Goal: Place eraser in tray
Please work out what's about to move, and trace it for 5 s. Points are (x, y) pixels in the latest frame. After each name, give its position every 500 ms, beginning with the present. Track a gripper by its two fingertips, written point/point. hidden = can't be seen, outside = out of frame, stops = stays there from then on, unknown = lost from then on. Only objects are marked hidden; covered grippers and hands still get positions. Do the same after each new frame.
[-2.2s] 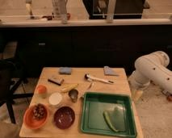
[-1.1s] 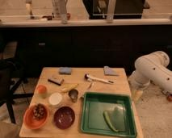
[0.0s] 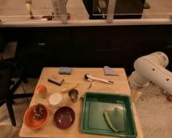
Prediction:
robot's right gripper: (132, 101)/(128, 81) (117, 102)/(115, 82) (104, 99)/(104, 81) (91, 97)/(93, 80) (91, 97)/(93, 80) (87, 97)/(90, 79) (73, 94)/(79, 78) (62, 92)/(70, 78) (59, 89)/(68, 75) (56, 89)/(65, 75) (57, 89)/(62, 75)

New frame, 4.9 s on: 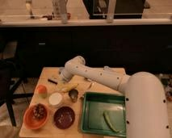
beige and black eraser: (56, 81) (56, 81) (56, 81) (56, 81) (56, 81) (56, 81) (56, 81) (56, 81) (55, 81) (54, 79) (53, 77)
robot's right gripper: (56, 89)/(62, 75) (57, 88)/(61, 74) (56, 90)/(60, 76) (54, 90)/(57, 75) (55, 88)/(58, 74) (57, 88)/(60, 75) (58, 88)/(61, 75) (57, 88)/(59, 76) (56, 85)/(57, 78) (56, 82)/(57, 81) (57, 80)/(57, 79)

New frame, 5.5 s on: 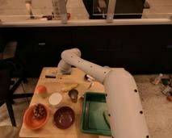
beige and black eraser: (53, 75) (57, 75) (60, 76) (60, 76) (61, 76) (65, 78) (73, 84) (78, 89) (80, 90) (80, 90) (82, 97)
robot's right gripper: (57, 75)/(57, 74) (58, 73)/(58, 72) (66, 75)/(66, 74) (66, 75)/(66, 74) (67, 74)/(66, 73) (71, 75)/(71, 74) (80, 81)/(79, 80) (85, 86)/(84, 85) (87, 87)/(86, 86) (87, 87)/(86, 86) (89, 94)/(88, 93)

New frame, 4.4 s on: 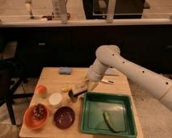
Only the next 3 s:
beige and black eraser: (80, 90) (81, 94) (86, 105) (93, 108) (96, 110) stops
robot's right gripper: (87, 87)/(86, 86) (88, 91)/(87, 90) (93, 103)/(92, 102) (101, 106)/(100, 105) (102, 108)/(101, 107) (103, 107)/(102, 106) (106, 111)/(98, 104)

